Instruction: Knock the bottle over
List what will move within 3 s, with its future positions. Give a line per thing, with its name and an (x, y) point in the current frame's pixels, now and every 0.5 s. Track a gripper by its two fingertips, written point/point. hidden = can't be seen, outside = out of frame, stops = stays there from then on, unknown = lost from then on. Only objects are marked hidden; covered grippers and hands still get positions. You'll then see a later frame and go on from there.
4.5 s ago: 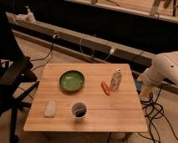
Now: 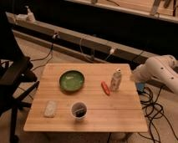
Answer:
clear plastic bottle: (116, 81) (116, 81) (116, 81) (116, 81) (116, 81) (116, 81) (109, 83)
robot's right gripper: (131, 79)/(131, 78) (135, 84)/(135, 75) (131, 83)/(131, 74) (132, 79)/(132, 77) (132, 77)/(132, 76) (127, 77)/(127, 76) (115, 78)/(115, 76)

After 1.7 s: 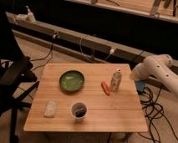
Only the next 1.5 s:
clear plastic bottle: (116, 81) (116, 81) (113, 82) (109, 83)
robot's right gripper: (132, 78)/(132, 77) (131, 77)/(131, 76) (122, 77)/(122, 76) (113, 80)/(113, 75)

